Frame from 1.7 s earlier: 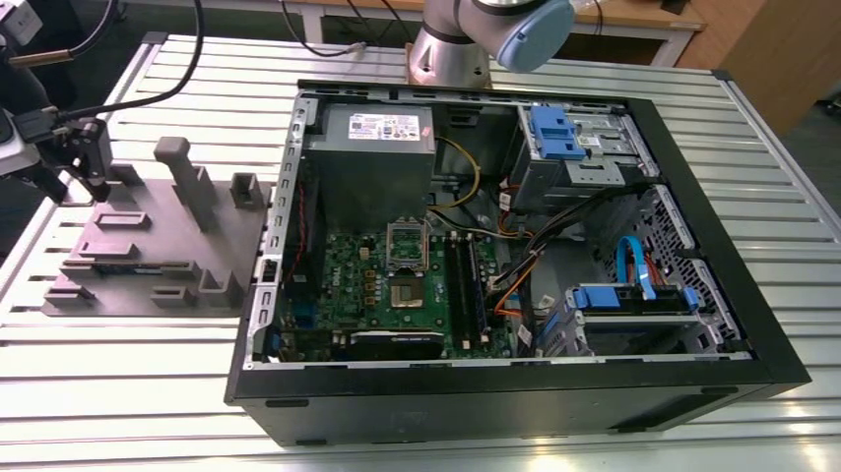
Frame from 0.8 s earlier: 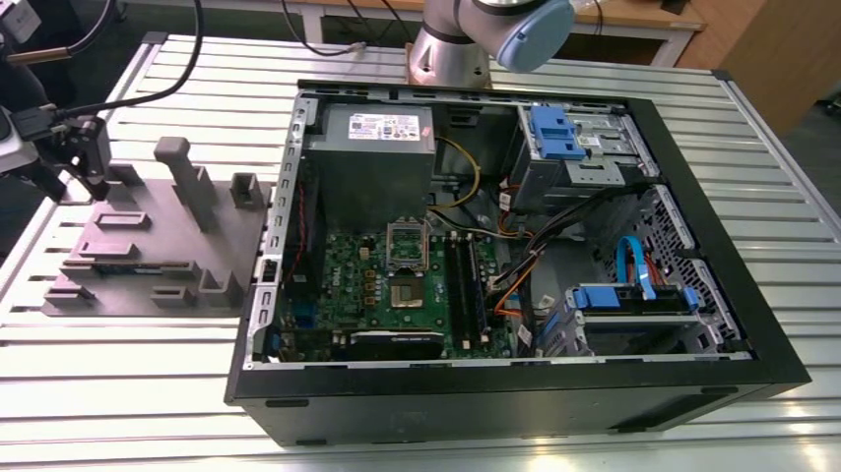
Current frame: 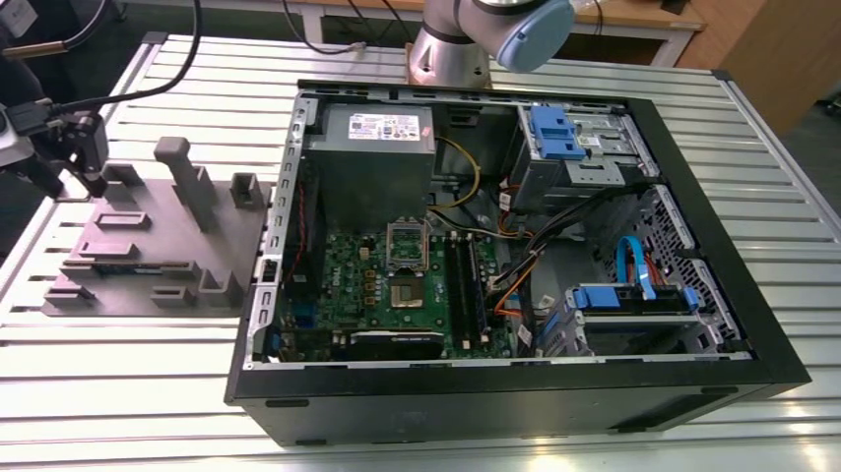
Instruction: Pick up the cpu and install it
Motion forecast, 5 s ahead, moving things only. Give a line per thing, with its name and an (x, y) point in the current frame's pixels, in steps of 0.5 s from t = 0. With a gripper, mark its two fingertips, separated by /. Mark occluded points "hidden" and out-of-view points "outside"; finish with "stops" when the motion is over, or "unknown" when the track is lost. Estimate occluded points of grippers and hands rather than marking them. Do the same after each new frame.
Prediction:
silver square CPU chip: (75, 189) (74, 187) (72, 186) (71, 185) (70, 184) (68, 181) (65, 178) stops
gripper: (102, 202)/(65, 203) (100, 200)/(64, 201) (98, 198)/(62, 200) (98, 197)/(61, 199) (97, 197)/(60, 198) (95, 194)/(58, 196) (94, 192)/(56, 193) (90, 188)/(52, 189) stops

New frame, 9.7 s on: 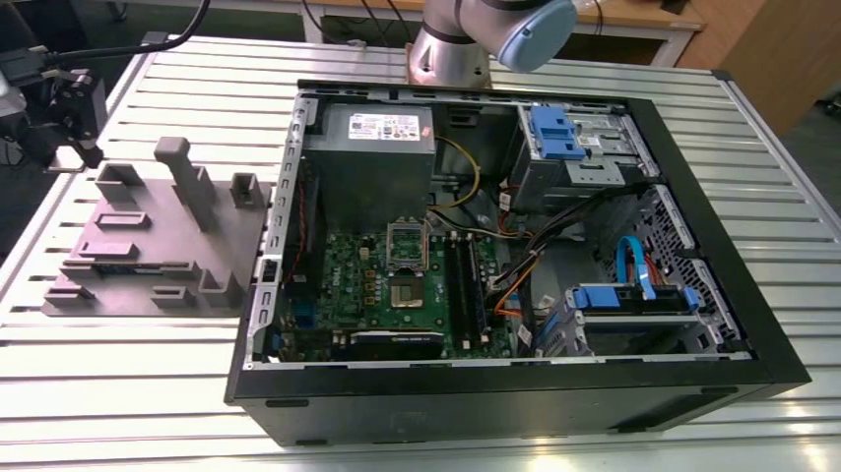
silver square CPU chip: (68, 160) (68, 160) (68, 160) (69, 160) (70, 160) (65, 154) (59, 147) (53, 139) (46, 132) (41, 126) (38, 120)
gripper: (96, 173)/(56, 173) (96, 173)/(56, 173) (96, 173)/(56, 173) (97, 173)/(57, 173) (97, 173)/(57, 173) (94, 169)/(53, 169) (89, 161)/(47, 160) (83, 153)/(40, 153) (78, 146)/(35, 146) (73, 140)/(29, 140) (69, 135)/(25, 135)

